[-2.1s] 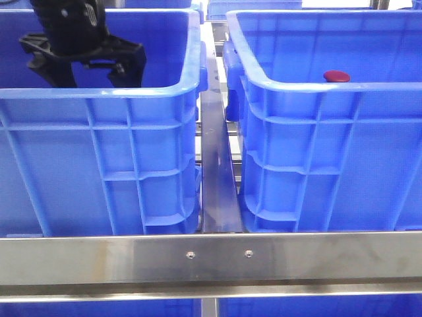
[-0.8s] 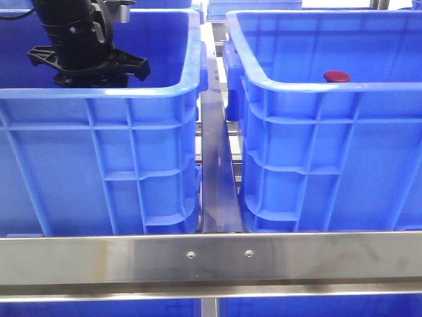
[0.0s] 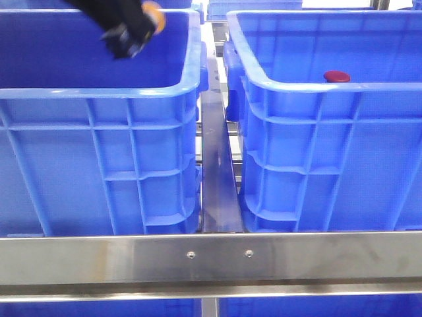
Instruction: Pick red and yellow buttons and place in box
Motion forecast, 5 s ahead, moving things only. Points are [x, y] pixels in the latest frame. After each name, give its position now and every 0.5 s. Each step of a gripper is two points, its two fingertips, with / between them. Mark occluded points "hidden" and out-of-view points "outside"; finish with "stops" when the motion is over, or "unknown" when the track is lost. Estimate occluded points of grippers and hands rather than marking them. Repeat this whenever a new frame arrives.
yellow push button: [134, 30] [189, 4] [231, 27] [229, 28] [229, 28] [229, 28] [229, 28] [229, 27] [229, 24] [229, 17] [338, 10]
left gripper: [133, 41]/[148, 28] [179, 12]/[193, 0] [219, 36]/[236, 20] [218, 36]/[235, 20] [218, 36]/[235, 20] [218, 36]/[235, 20] [218, 36]/[235, 20] [218, 36]/[235, 20] [218, 34]/[235, 18] [207, 37]/[239, 13] [207, 37]/[240, 13]
right gripper: outside outside outside outside outside [297, 17]/[299, 10] [266, 40]/[269, 33] [258, 34]/[262, 27] [258, 26]/[262, 20] [256, 18]/[261, 11] [356, 5]/[361, 2]

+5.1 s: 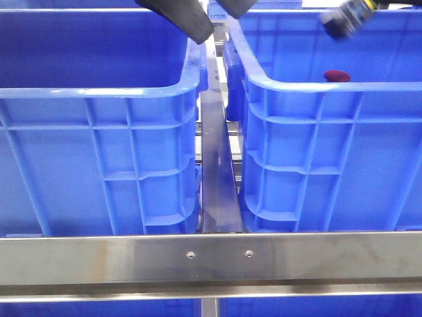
yellow push button: [359, 9] [413, 38] [408, 68] [404, 88] [402, 93] [401, 97] stops
left gripper: [207, 37]/[240, 13] [207, 37]/[240, 13] [207, 37]/[240, 13] [207, 37]/[240, 13] [207, 37]/[240, 13] [207, 37]/[240, 13] [207, 37]/[240, 13] [207, 37]/[240, 13] [187, 37]/[209, 20] [155, 32]/[168, 22] [91, 17]/[104, 11]
right gripper: [376, 2]/[381, 0] [418, 9]/[421, 5] [402, 43]/[416, 40] [391, 64]/[412, 61] [388, 65]/[412, 62] [385, 66]/[411, 63] outside outside outside outside outside

